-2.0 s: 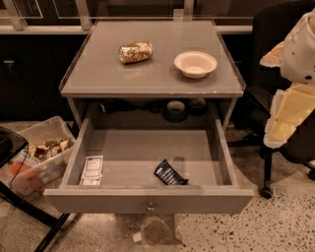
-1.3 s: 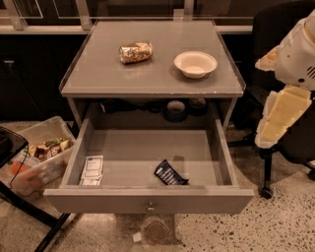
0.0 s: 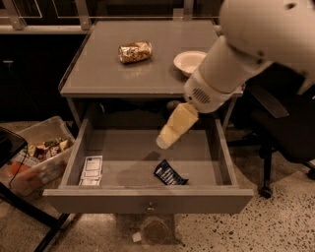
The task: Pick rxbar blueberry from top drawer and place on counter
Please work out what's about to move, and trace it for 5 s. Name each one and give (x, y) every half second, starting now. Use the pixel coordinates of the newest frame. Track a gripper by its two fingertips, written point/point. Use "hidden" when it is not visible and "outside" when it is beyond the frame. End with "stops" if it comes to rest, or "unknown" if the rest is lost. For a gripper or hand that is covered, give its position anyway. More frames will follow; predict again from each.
robot gripper with yellow fingers: (160, 145)/(193, 98) (150, 153)/(191, 116) (139, 160)/(189, 134) (132, 165)/(187, 146) (132, 164)/(188, 147) (135, 163)/(191, 152) (141, 164)/(197, 161) (144, 170)/(198, 169) (146, 176)/(199, 176) (148, 178)/(201, 178) (150, 180)/(200, 181)

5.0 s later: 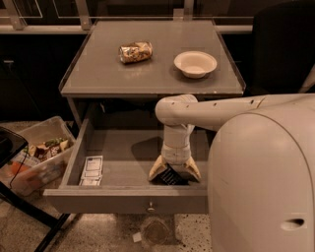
dark blue rxbar blueberry: (170, 174) (171, 175) (172, 175) (173, 174) (178, 171) (183, 163) (187, 147) (184, 125) (173, 101) (162, 80) (158, 73)
robot gripper with yellow fingers: (150, 180)/(200, 181) (155, 181)/(194, 181) (159, 182)/(189, 181) (164, 180)/(185, 180) (168, 173)/(190, 174) (173, 162)/(195, 163) (179, 146)/(198, 148) (175, 124)/(195, 125) (166, 102)/(186, 102) (155, 81)/(174, 81) (151, 72)/(170, 72)

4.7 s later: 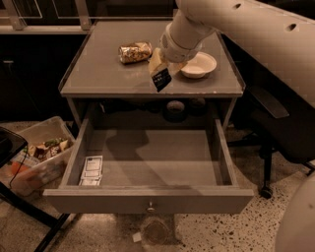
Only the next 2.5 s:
dark blue rxbar blueberry: (159, 75) (158, 72) (150, 70) (141, 69) (136, 70) (132, 72)
robot gripper with yellow fingers: (152, 74)/(171, 74) (150, 71)/(169, 71) (142, 69)/(161, 69) (133, 67)/(152, 68) (128, 68)/(146, 70) (124, 70)/(143, 71)

